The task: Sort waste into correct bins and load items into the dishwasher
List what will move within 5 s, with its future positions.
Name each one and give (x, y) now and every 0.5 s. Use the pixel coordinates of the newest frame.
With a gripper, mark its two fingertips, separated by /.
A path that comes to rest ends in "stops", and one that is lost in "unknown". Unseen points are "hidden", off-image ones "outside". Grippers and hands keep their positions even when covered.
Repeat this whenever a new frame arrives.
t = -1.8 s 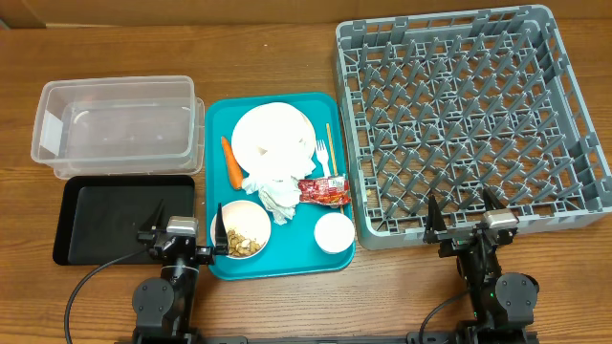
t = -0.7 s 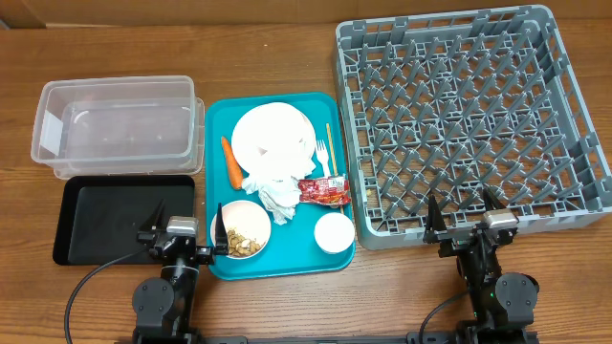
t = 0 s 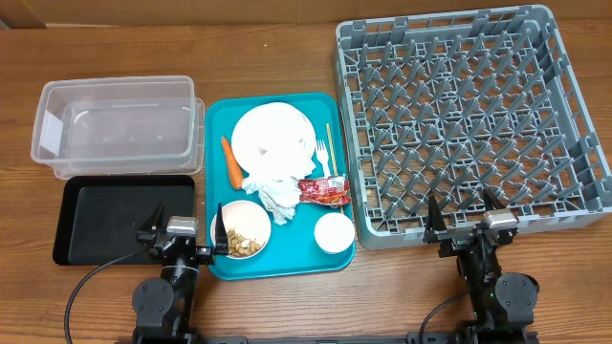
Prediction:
robot's left gripper: (165, 201)/(218, 205) (165, 201)/(218, 205) (192, 197)/(242, 213) (214, 197)/(260, 226) (191, 179)/(245, 205) (223, 141)/(266, 155) (214, 176)/(251, 171) (229, 180)/(274, 175) (242, 186)/(283, 181) (251, 190)/(280, 186) (254, 193)/(284, 189)

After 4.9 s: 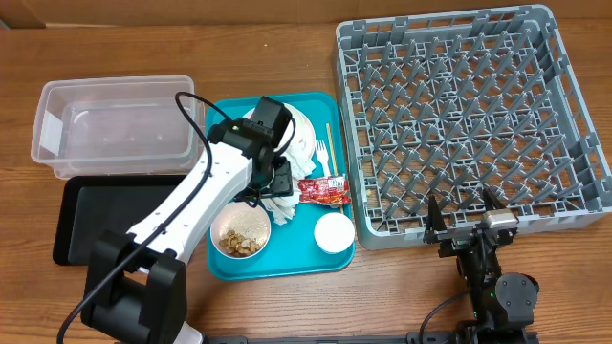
small crumpled white napkin: (280, 199) (280, 200) (281, 201) (285, 197) (272, 161) (196, 134) (113, 113) (104, 122) (102, 139) (76, 140) (76, 140)
robot's left gripper: (253, 193)/(282, 189) (254, 194)/(284, 191) (260, 201)/(276, 198) (277, 202)/(277, 202) (269, 154)/(269, 154) (172, 132)/(172, 132) (93, 116)/(93, 115) (86, 125)/(88, 124) (87, 139)/(103, 130) (66, 113)/(105, 94) (174, 123)/(213, 111)

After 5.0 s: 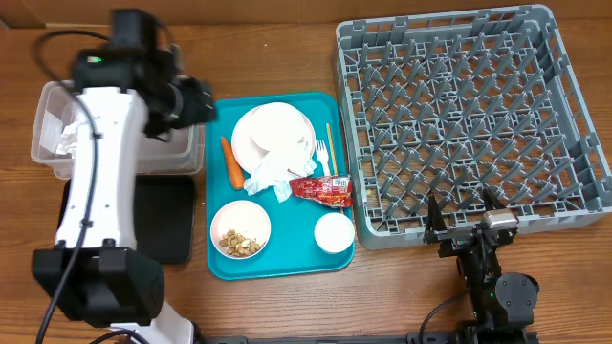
large crumpled white napkin: (280, 170) (280, 170) (280, 170) (280, 170) (280, 170) (281, 170) (282, 173) (282, 155) (262, 127) (194, 117) (131, 107)
robot's left gripper: (181, 126)/(219, 115) (236, 153)/(273, 152) (242, 159)/(277, 159) (248, 158)/(281, 159) (255, 161)/(285, 162) (261, 162)/(283, 163) (271, 163)/(272, 164) (269, 156)/(269, 157) (243, 122)/(244, 122) (134, 123)/(135, 123) (118, 114)/(118, 114)

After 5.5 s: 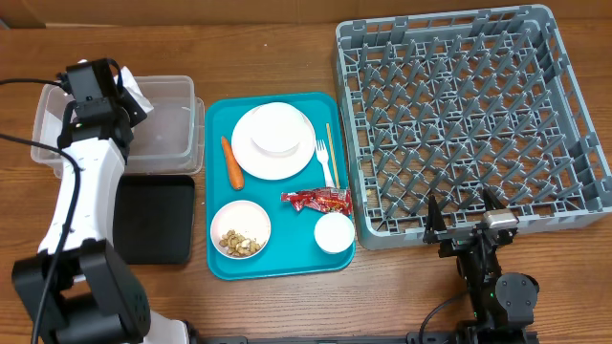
large crumpled white napkin: (125, 103) (121, 112) (131, 126) (148, 132) hidden (164, 126) stops
robot's left gripper: (112, 113)/(113, 113) (111, 124)/(115, 121) (95, 131)/(120, 115) (127, 117)/(159, 100) (206, 154)/(242, 142) (262, 162)/(300, 164) (277, 173)/(314, 178) (282, 181)/(315, 187) (291, 186)/(325, 194) (291, 191)/(321, 198) (303, 194)/(309, 195)

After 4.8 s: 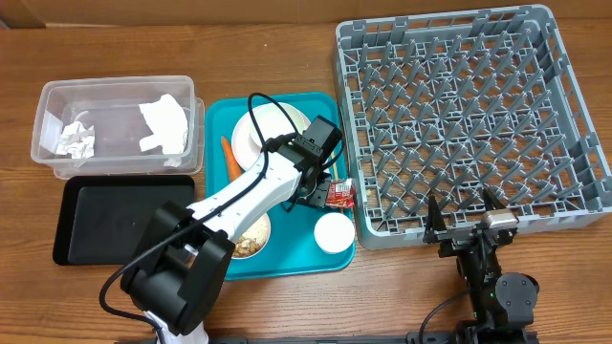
red snack wrapper: (326, 194) (328, 194) (323, 196) (321, 195) (322, 197) (323, 199) (322, 199) (323, 200) (317, 210) stops
robot's left gripper: (300, 193)/(312, 196) (306, 195)/(306, 195) (305, 187)/(305, 187) (295, 165)/(295, 165) (295, 185)/(315, 186) (297, 191)/(319, 192) (296, 198)/(314, 198) (304, 200)/(304, 200) (295, 185)/(299, 185) (279, 189)/(291, 195) (288, 201)/(297, 213)

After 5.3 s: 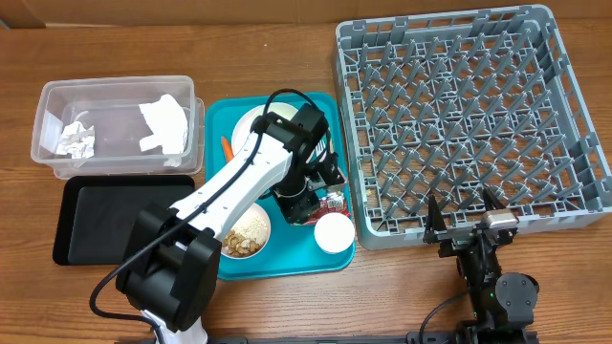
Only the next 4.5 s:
red snack wrapper: (317, 210) (317, 210) (317, 210) (316, 209) (310, 209) (278, 196) (217, 159) (155, 123) (115, 114) (118, 124)
robot's left gripper: (295, 206)/(304, 221) (298, 209)/(307, 226) (299, 208)/(308, 227) (300, 211)/(307, 227) (303, 218)/(303, 218) (301, 215)/(301, 215) (307, 144)/(307, 144) (179, 91)/(180, 91) (117, 96)/(117, 96) (125, 118)/(126, 118)

